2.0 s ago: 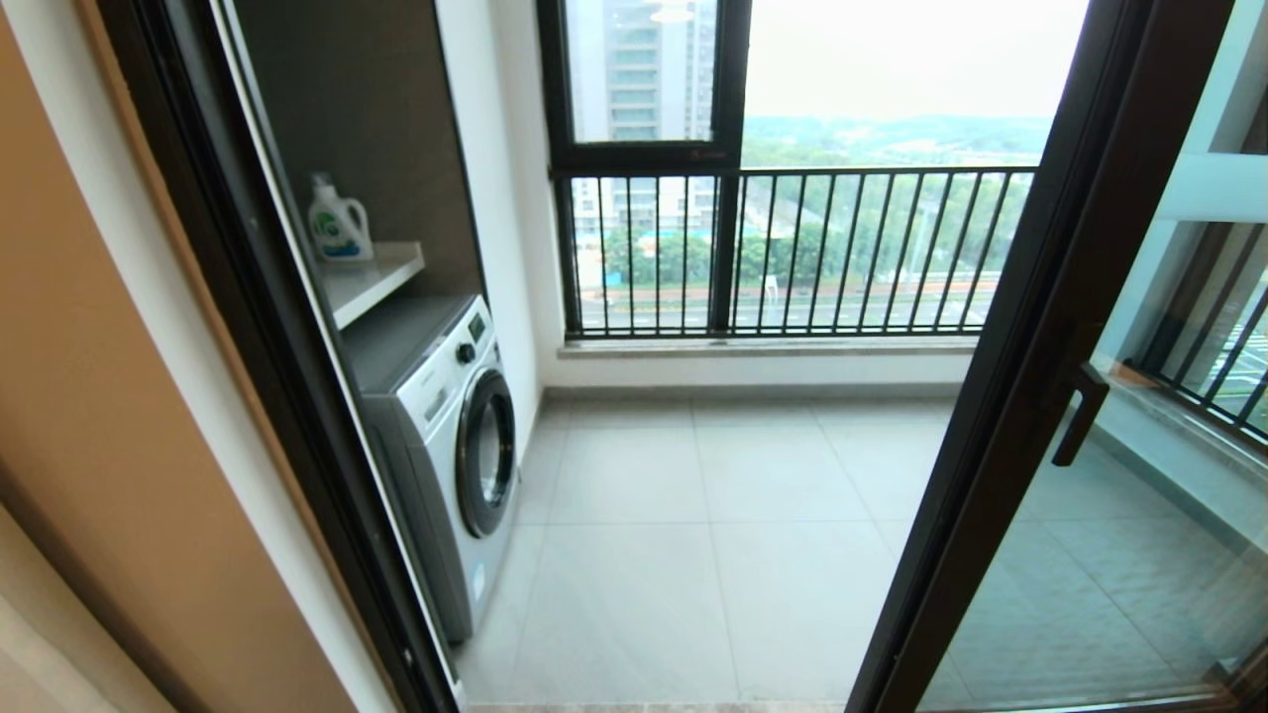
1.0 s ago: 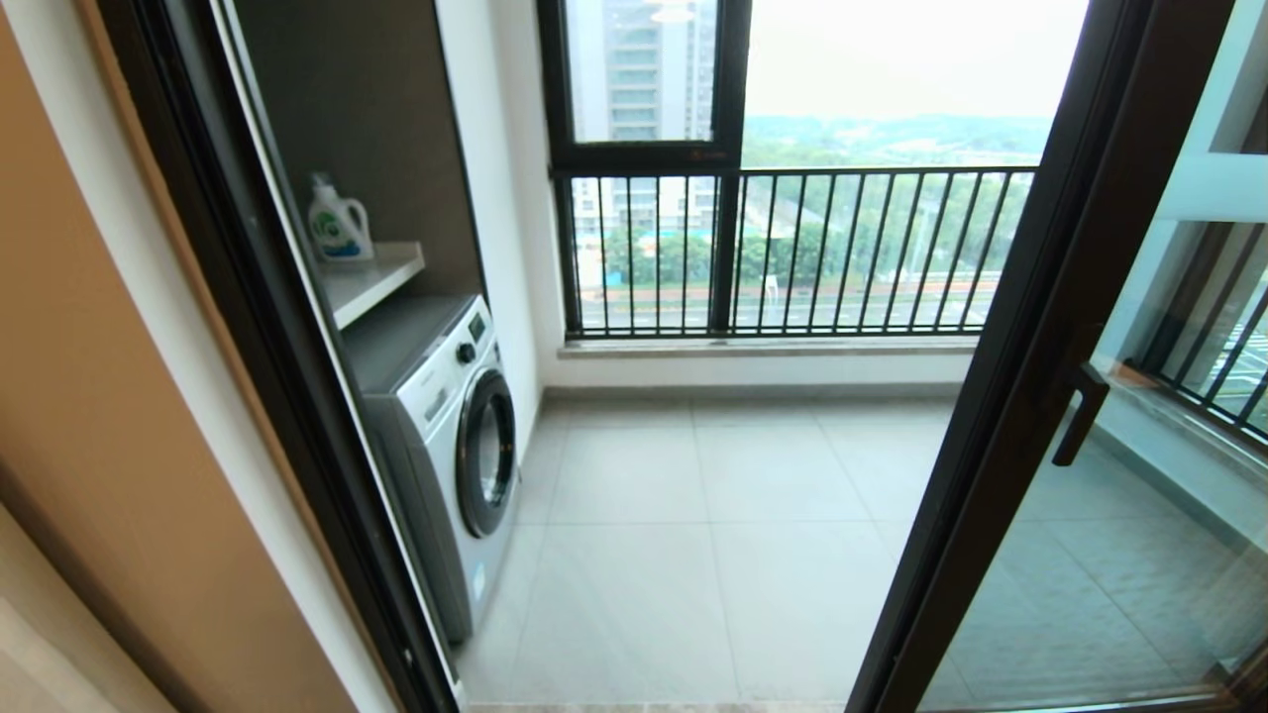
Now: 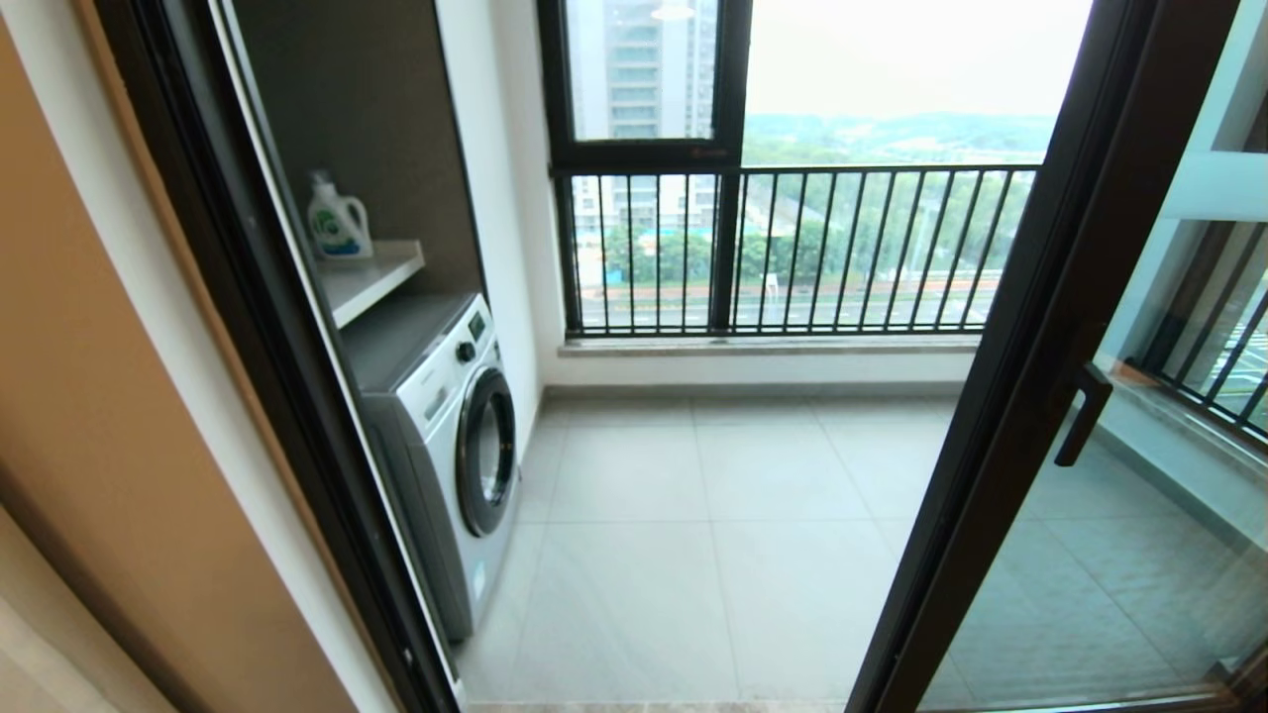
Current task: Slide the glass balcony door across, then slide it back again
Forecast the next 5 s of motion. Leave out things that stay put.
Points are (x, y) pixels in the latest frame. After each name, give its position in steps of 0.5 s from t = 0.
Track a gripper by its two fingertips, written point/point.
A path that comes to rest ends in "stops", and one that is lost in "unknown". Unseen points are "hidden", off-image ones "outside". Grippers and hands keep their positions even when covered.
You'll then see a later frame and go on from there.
right gripper: outside outside outside (1199, 365)/(1205, 357) (1109, 372)/(1115, 364) (1105, 374)/(1112, 365) (1100, 377)/(1108, 367) (1090, 378)/(1098, 368) (1082, 378)/(1090, 368) (1071, 378)/(1079, 368) (1054, 378)/(1062, 368)

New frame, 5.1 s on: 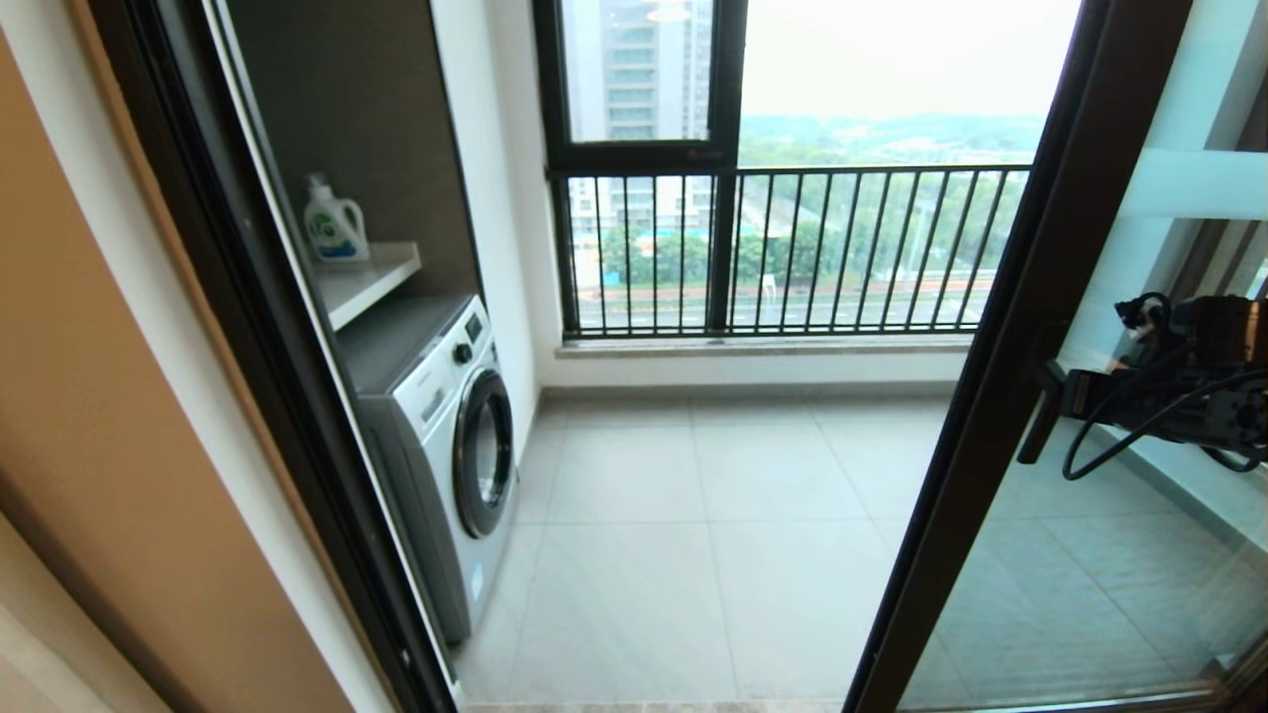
sliding glass door: (1125, 402) (1118, 399) (1110, 395) (1103, 392) (1092, 389) (1082, 386) (1069, 383) (1051, 378) (1034, 373) (1017, 368) (998, 363)
right gripper: (1052, 378)/(1060, 368) (1033, 380)/(1041, 370) (1014, 382)/(1022, 372) (995, 384)/(1003, 374) (975, 384)/(983, 374) (954, 384)/(962, 374) (928, 385)/(936, 375) (889, 386)/(897, 376) (858, 386)/(866, 376) (822, 388)/(830, 378) (784, 391)/(792, 381)

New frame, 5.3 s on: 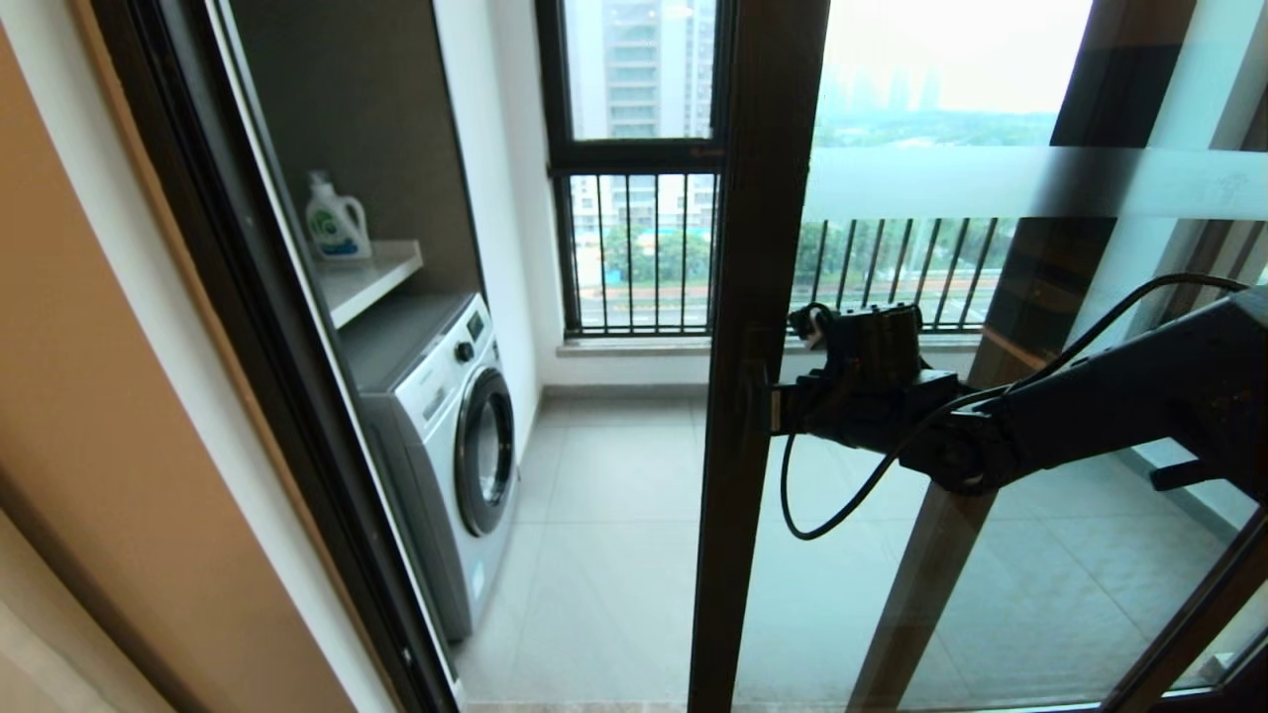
sliding glass door: (989, 360) (971, 355) (952, 350) (933, 345) (913, 343) (903, 339) stops
right gripper: (765, 392)/(773, 382) (732, 391)/(740, 381) (698, 390)/(706, 380) (660, 390)/(668, 380) (624, 396)/(632, 386) (629, 416)/(637, 406) (705, 413)/(714, 403) outside outside outside outside

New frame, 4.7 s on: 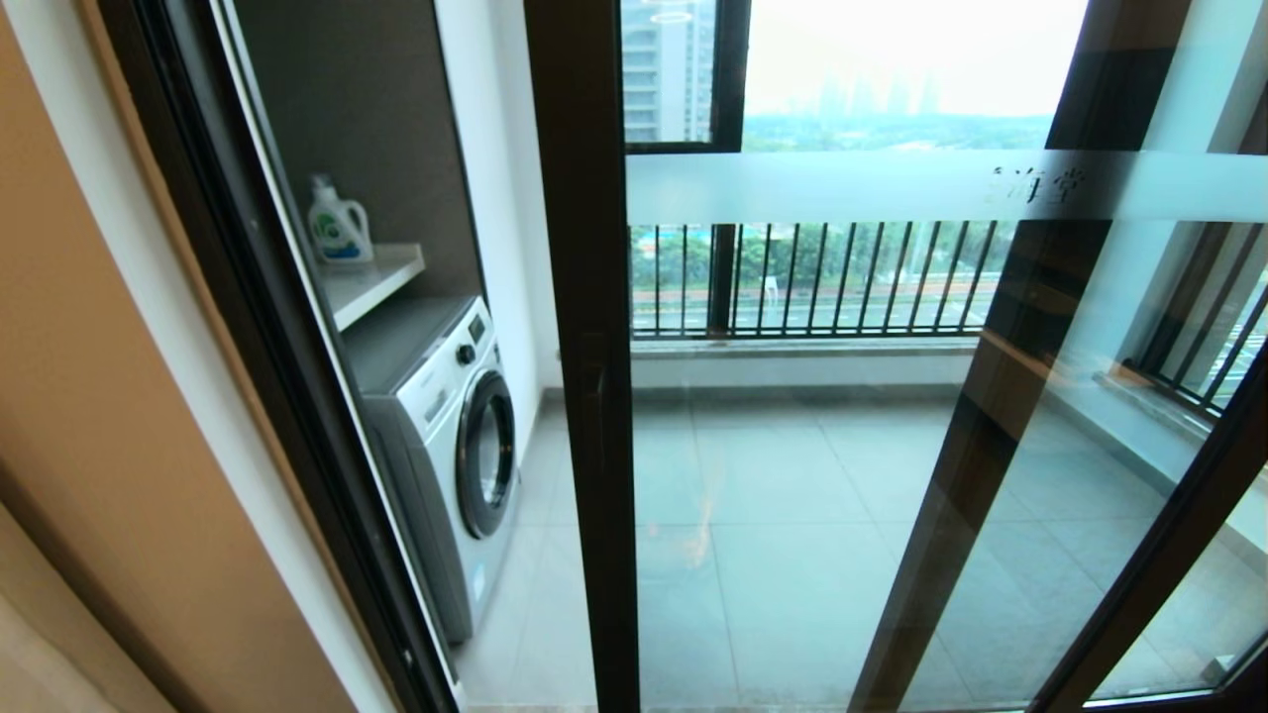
left gripper: outside outside outside outside outside outside (384, 341)/(388, 349) (453, 354)/(458, 361) (547, 372)/(552, 378) (633, 387)/(639, 393) (621, 373)/(627, 379)

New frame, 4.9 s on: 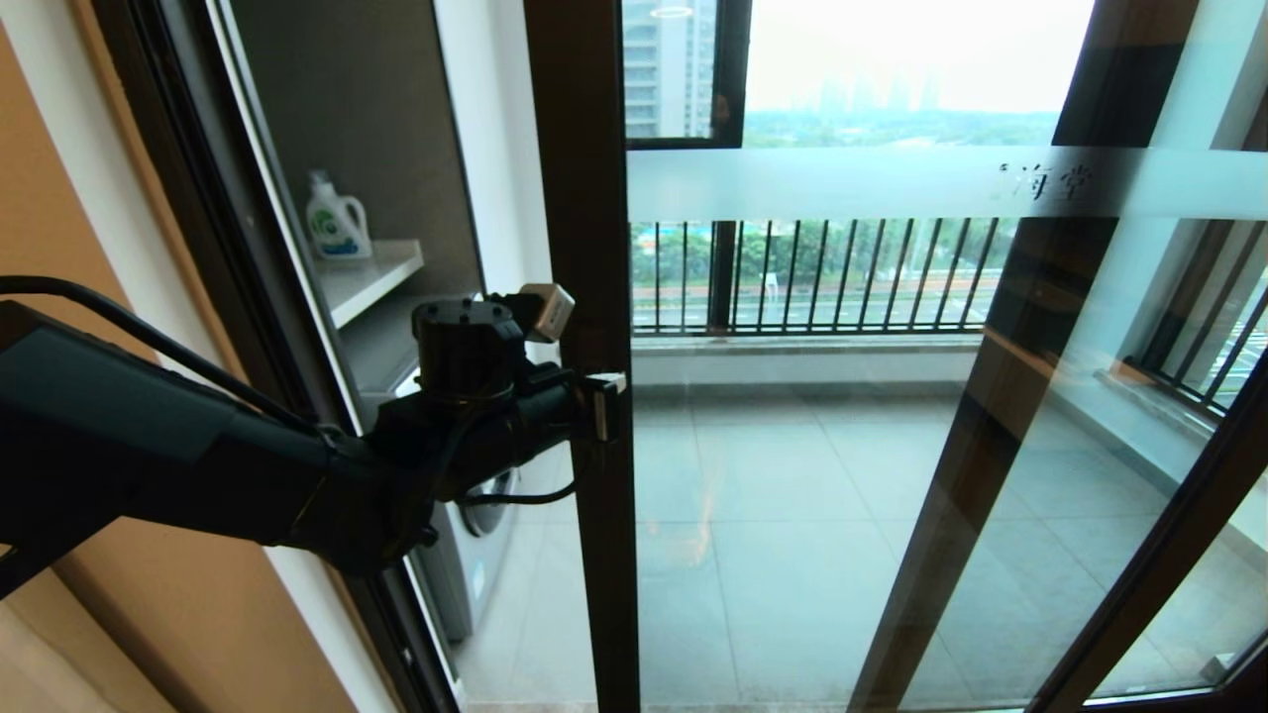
left gripper: (620, 376)/(626, 382) (624, 364)/(630, 371) (620, 364)/(634, 374) (617, 373)/(633, 384) (615, 382)/(631, 393) (612, 390)/(630, 402) (608, 386)/(625, 398) (603, 384)/(619, 396) (601, 386)/(617, 397) (597, 386)/(613, 398) (584, 385)/(600, 397)

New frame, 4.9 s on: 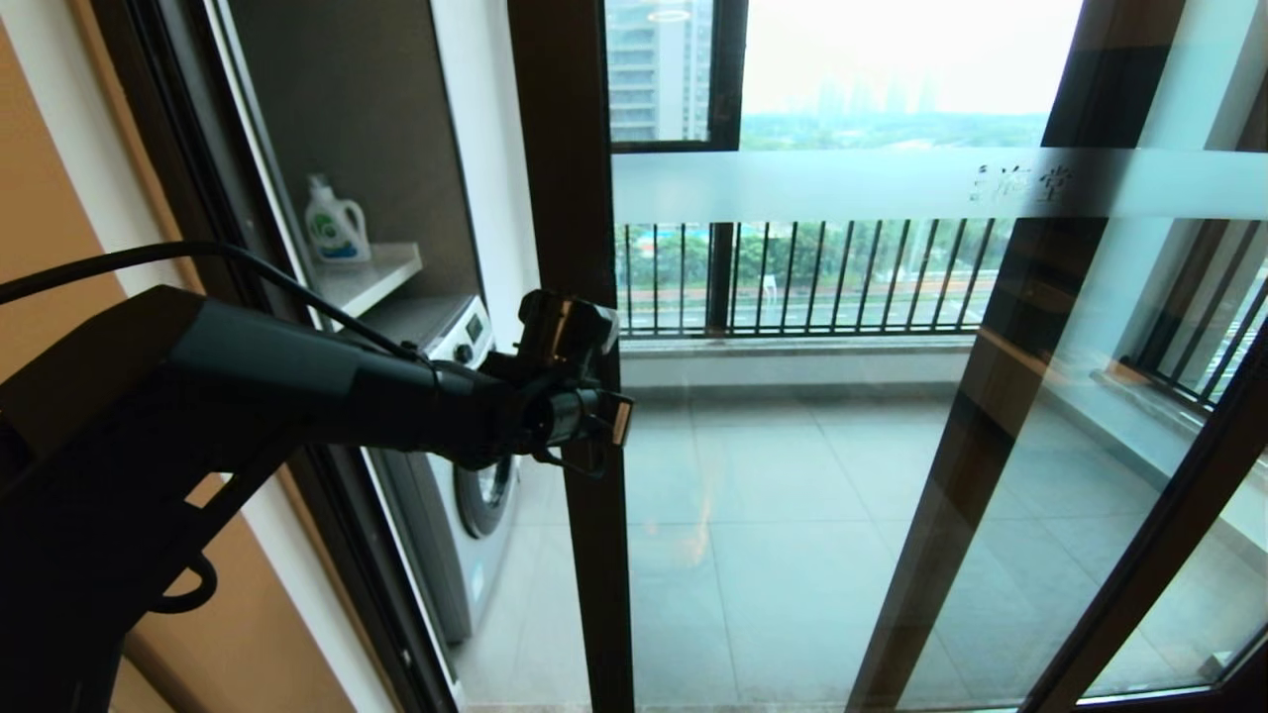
sliding glass door: (892, 337) (877, 333) (858, 329) (845, 327) (833, 325) (823, 325) (807, 323) (792, 321) (776, 320) (758, 319) (736, 319)
left gripper: (590, 386)/(606, 398) (568, 382)/(584, 394) (539, 386)/(555, 398) (516, 388)/(531, 400) (496, 390)/(509, 402) (482, 386)/(496, 398) (457, 386)/(471, 398) (433, 386)/(447, 398) (415, 386)/(429, 398) (395, 386)/(409, 398) (372, 385)/(386, 397)

